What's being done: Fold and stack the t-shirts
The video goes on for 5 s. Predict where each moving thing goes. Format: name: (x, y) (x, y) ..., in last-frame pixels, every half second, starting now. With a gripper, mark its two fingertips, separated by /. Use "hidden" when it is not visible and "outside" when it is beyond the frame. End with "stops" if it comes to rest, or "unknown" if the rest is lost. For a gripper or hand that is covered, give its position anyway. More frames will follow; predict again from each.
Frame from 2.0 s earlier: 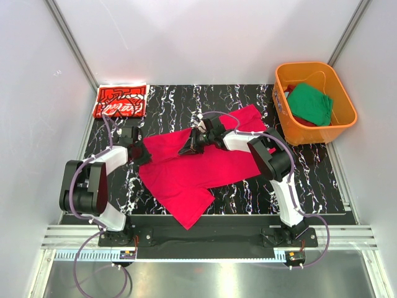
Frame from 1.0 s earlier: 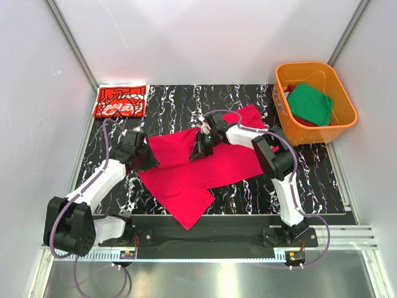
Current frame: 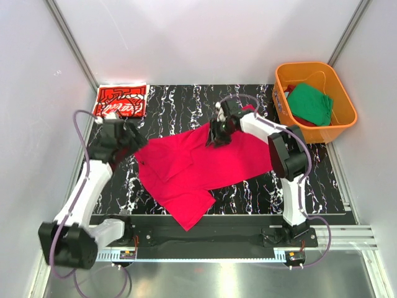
plain red t-shirt: (202, 165) (202, 164) (203, 164) (202, 162) (202, 161) (202, 161) (202, 161) (202, 161) (202, 161) (202, 158) (202, 156)
robot's left gripper: (132, 151)/(146, 141) (129, 151)/(142, 143) (132, 150)/(140, 144) (133, 148)/(134, 147) (127, 150)/(134, 144) (126, 145)/(136, 138) (130, 147)/(137, 142) (129, 147)/(138, 142) (133, 146)/(135, 144) (132, 144)/(132, 144) (130, 144)/(132, 143)
robot's right gripper: (207, 146)/(215, 147) (234, 104)/(244, 104) (242, 111)/(246, 111) (247, 107)/(250, 107) (250, 106)/(254, 107) (247, 101)/(256, 102) (248, 99)/(256, 100) (248, 102)/(256, 104) (253, 104)/(253, 104) stops

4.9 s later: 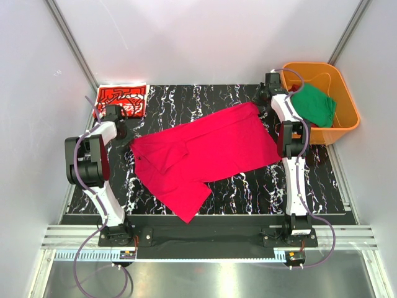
robot's left gripper: (130, 144)/(131, 143) (114, 139)/(127, 128) (143, 174)/(153, 169) (144, 189)/(154, 183) (143, 196)/(152, 189) (141, 186)/(141, 186) (142, 198)/(151, 188) (153, 206)/(161, 199) (160, 204)/(165, 200) (160, 201)/(160, 201) (153, 200)/(153, 200)
robot's right gripper: (254, 101)/(254, 101) (249, 98)/(256, 101) (247, 104)/(260, 107) (253, 144)/(263, 146) (251, 143)/(261, 145) (249, 143)/(259, 145) (255, 149)/(264, 151) (266, 150)/(273, 154) (267, 151)/(274, 155) (269, 151)/(278, 156) (271, 164)/(279, 170)

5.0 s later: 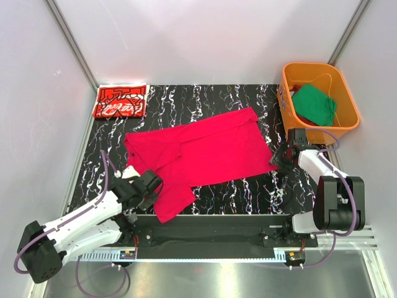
plain red t-shirt: (194, 158) (194, 158) (193, 158) (194, 152) (195, 143) stops
robot's left gripper: (153, 200)/(153, 200) (153, 200)/(153, 200) (152, 196)/(152, 196) (151, 176)/(151, 176) (138, 157)/(138, 157) (142, 153)/(142, 153) (142, 151)/(142, 151) (144, 147)/(144, 147) (142, 145)/(142, 145) (142, 147)/(142, 147) (132, 141)/(143, 134)
robot's right gripper: (271, 164)/(279, 170) (270, 162)/(277, 168) (275, 166)/(275, 166) (271, 152)/(271, 152) (263, 136)/(263, 136) (261, 126)/(261, 126) (258, 122)/(258, 122) (259, 122)/(259, 122) (258, 119)/(258, 119) (256, 122)/(258, 122) (254, 120)/(262, 122)

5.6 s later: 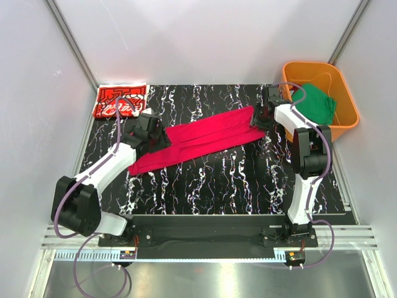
robot's left gripper: (162, 147)/(170, 143) (177, 152)/(182, 150) (170, 150)/(176, 148) (152, 157)/(157, 154) (136, 166)/(141, 162) (135, 167)/(139, 164) (134, 166)/(138, 163) (133, 166)/(137, 162) (134, 166)/(137, 163) (132, 166)/(141, 158) (138, 164)/(149, 156)
robot's right gripper: (251, 127)/(259, 129) (256, 131)/(256, 131) (259, 139)/(260, 139) (238, 137)/(247, 140) (187, 153)/(194, 156) (176, 157)/(181, 159) (174, 160)/(179, 162) (177, 164)/(183, 166) (175, 161)/(180, 163) (175, 159)/(175, 159) (175, 153)/(175, 153)

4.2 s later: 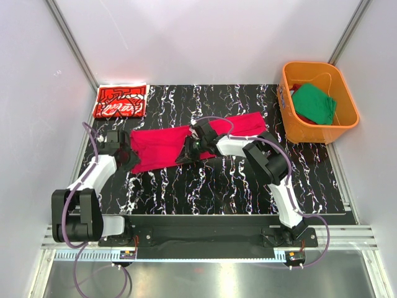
robot's left gripper: (133, 167)/(139, 163) (136, 165)/(145, 157) (140, 165)/(149, 158) (143, 166)/(150, 160) (149, 161)/(149, 161) (147, 160)/(151, 156) (147, 159)/(151, 156) (149, 158)/(149, 158) (146, 135)/(146, 135) (149, 134)/(149, 134) (149, 139)/(149, 139)
robot's right gripper: (176, 162)/(178, 162) (173, 157)/(173, 157) (176, 149)/(176, 149) (174, 147)/(174, 147) (174, 148)/(174, 148) (174, 147)/(174, 147) (174, 147)/(174, 147) (174, 147)/(174, 147) (175, 135)/(175, 135) (180, 134)/(180, 134) (182, 141)/(182, 141)

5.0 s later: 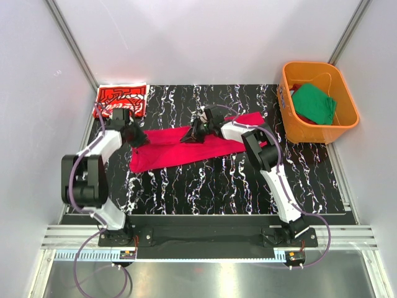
robot's left gripper: (150, 142)/(150, 142) (151, 157)/(151, 157) (150, 158)/(150, 158) (144, 166)/(148, 163) (149, 155)/(155, 151) (156, 156)/(160, 152) (157, 156)/(161, 153) stops
robot's right gripper: (182, 142)/(182, 142) (182, 142)/(182, 142) (181, 141)/(182, 141) (182, 150)/(185, 152) (185, 148)/(190, 149) (182, 150)/(186, 151) (179, 145)/(182, 146) (179, 149)/(182, 149) (179, 149)/(179, 149) (178, 155)/(180, 157) (182, 149)/(185, 151)

